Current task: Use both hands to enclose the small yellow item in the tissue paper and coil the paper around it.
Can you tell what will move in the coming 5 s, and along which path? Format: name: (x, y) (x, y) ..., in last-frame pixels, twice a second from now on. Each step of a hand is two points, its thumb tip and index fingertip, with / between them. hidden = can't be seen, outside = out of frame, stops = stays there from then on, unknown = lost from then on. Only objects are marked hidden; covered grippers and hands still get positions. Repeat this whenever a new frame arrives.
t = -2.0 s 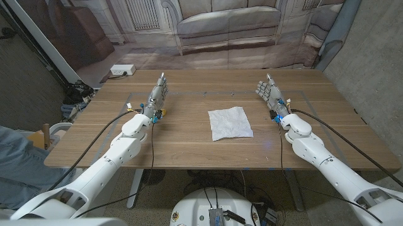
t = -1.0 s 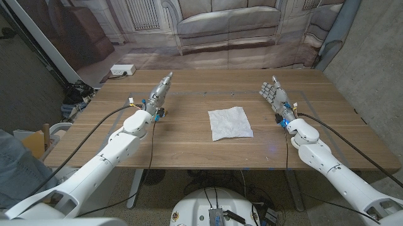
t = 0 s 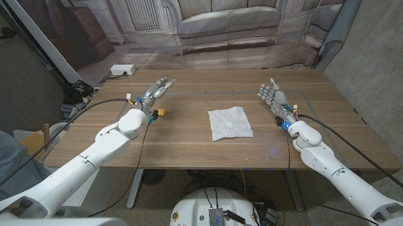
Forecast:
left hand: (176, 80)/(166, 78) (173, 83)/(162, 77) (173, 86)/(161, 78) (171, 90)/(160, 79) (169, 94)/(159, 82) (167, 97)/(159, 84) (162, 100)/(158, 85) (161, 102)/(158, 87) (161, 103)/(159, 90) (161, 104)/(160, 92) (164, 109)/(164, 98)
right hand: (271, 78)/(262, 85) (269, 82)/(260, 87) (267, 83)/(259, 88) (265, 83)/(257, 88) (262, 84)/(254, 89) (260, 84)/(253, 89) (258, 85)/(251, 90) (257, 84)/(251, 90) stops

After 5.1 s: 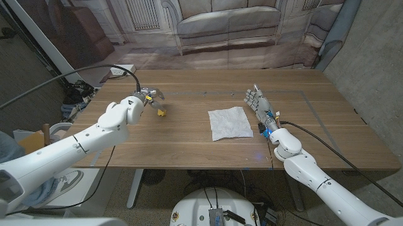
small yellow block: (162, 112) (162, 112) (162, 112) (162, 112) (162, 111) (162, 109) (161, 105) (168, 106) stops
left hand: (164, 110)/(164, 99) (166, 112)/(165, 103) (166, 115)/(165, 106) (165, 116)/(166, 108) (163, 115)/(166, 109) (162, 113)/(165, 107) (161, 109)/(165, 103) (165, 103)/(168, 98) (172, 101)/(175, 94) (173, 102)/(175, 95) (173, 105)/(174, 98)

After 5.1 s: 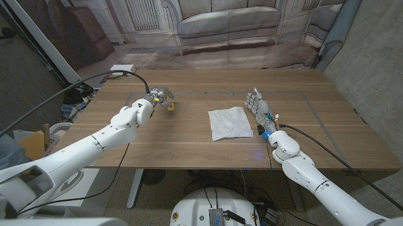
small yellow block: (171, 107) (171, 106) (172, 105) (173, 103) (174, 101) (178, 98) (188, 95) (200, 95) (210, 100) (218, 106) (227, 113)
left hand: (173, 106)/(174, 99) (172, 108)/(175, 102) (172, 109)/(176, 103) (172, 107)/(177, 101) (173, 105)/(179, 100) (177, 102)/(183, 97) (187, 99)/(193, 93) (198, 99)/(205, 93) (208, 104)/(215, 98) (216, 110)/(224, 106) (224, 117)/(234, 114)
right hand: (256, 87)/(249, 94) (254, 88)/(248, 94) (254, 88)/(248, 95) (254, 88)/(248, 95) (254, 88)/(248, 95) (255, 88)/(249, 94) (258, 89)/(251, 95) (262, 90)/(255, 96) (266, 91)/(258, 96) (268, 92)/(261, 97) (271, 93)/(263, 98)

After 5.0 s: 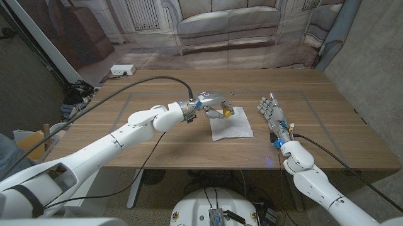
small yellow block: (227, 113) (229, 119) (229, 121) (229, 124) (229, 125) (230, 125) stops
left hand: (224, 117)/(234, 114) (226, 123)/(236, 120) (226, 125)/(236, 122) (226, 127)/(235, 124) (226, 129)/(235, 126) (227, 130)/(236, 127) (228, 130)/(237, 127) (228, 131)/(237, 127) (227, 131)/(237, 127) (226, 126)/(236, 119) (224, 120)/(231, 113)

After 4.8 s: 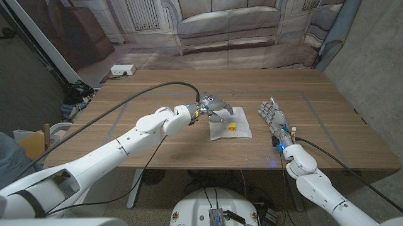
left hand: (225, 121)/(233, 114) (223, 118)/(229, 110) (222, 116)/(225, 107) (221, 115)/(221, 105) (217, 112)/(216, 102) (212, 112)/(210, 102) (210, 118)/(209, 107) (209, 124)/(210, 111) (212, 128)/(215, 114) (215, 132)/(219, 118) (216, 135)/(221, 121)
right hand: (271, 97)/(263, 102) (270, 99)/(263, 103) (269, 101)/(263, 104) (266, 105)/(263, 104) (258, 110)/(259, 106) (250, 118)/(254, 109) (246, 125)/(250, 114) (243, 132)/(246, 119) (244, 136)/(246, 122) (246, 139)/(247, 125) (248, 142)/(249, 127)

